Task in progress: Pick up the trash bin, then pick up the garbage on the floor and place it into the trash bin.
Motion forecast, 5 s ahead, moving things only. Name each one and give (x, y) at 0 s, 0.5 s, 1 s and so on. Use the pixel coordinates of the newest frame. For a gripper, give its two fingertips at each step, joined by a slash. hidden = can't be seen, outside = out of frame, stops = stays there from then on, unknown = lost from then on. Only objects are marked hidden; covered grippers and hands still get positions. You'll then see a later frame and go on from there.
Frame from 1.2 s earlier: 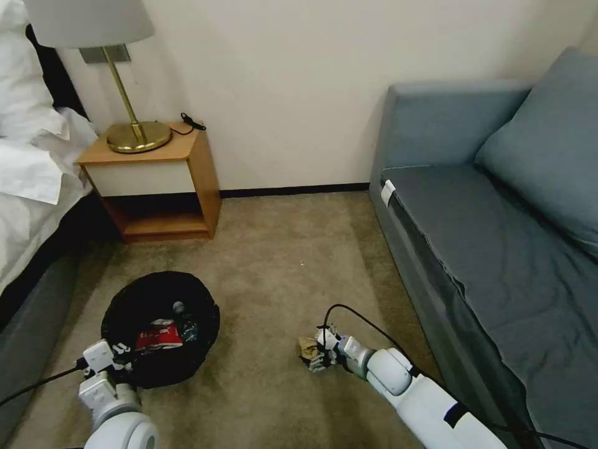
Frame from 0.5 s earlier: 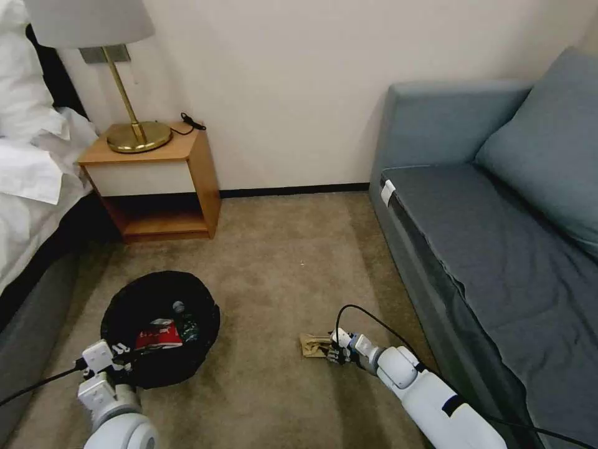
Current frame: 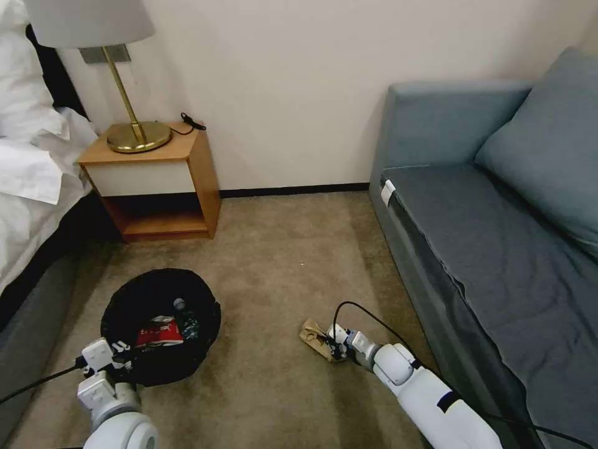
trash bin with black liner: (161, 327) (162, 329) (163, 328) (162, 328) (163, 328) (161, 329) (164, 332) (171, 338) (169, 334) stops
crumpled brown paper bag: (320, 340) (283, 311) (216, 303) (173, 308) (164, 336) (165, 350) (171, 354) (183, 356) (183, 346) (181, 336) (181, 331)
robot's left gripper: (109, 333)/(110, 332) (110, 335)/(111, 334) (112, 334)/(112, 334) (112, 332)/(112, 332) (111, 333)/(112, 332) (109, 333)/(110, 332) (111, 341)/(112, 341) (135, 360)/(136, 359) (125, 374)/(133, 364) (99, 371)/(129, 339) (48, 305)/(110, 286)
robot's right gripper: (322, 335)/(322, 337) (291, 309)/(291, 309) (226, 289)/(226, 289) (175, 303)/(175, 303) (176, 307)/(168, 316) (193, 282)/(167, 309) (277, 251)/(248, 273) (313, 255)/(285, 274) (304, 260)/(275, 280) (302, 265)/(273, 285) (310, 261)/(279, 276)

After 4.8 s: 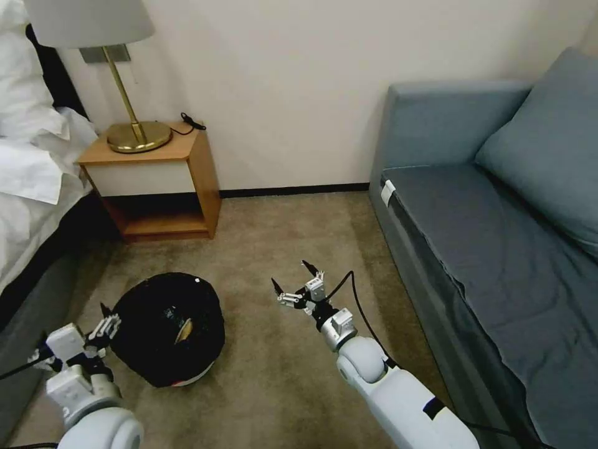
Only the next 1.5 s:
robot's left gripper: (48, 334)/(103, 305) (70, 285)/(130, 274) (88, 283)/(142, 268) (88, 283)/(142, 268)
robot's right gripper: (304, 262)/(273, 280) (322, 260)/(290, 270) stops

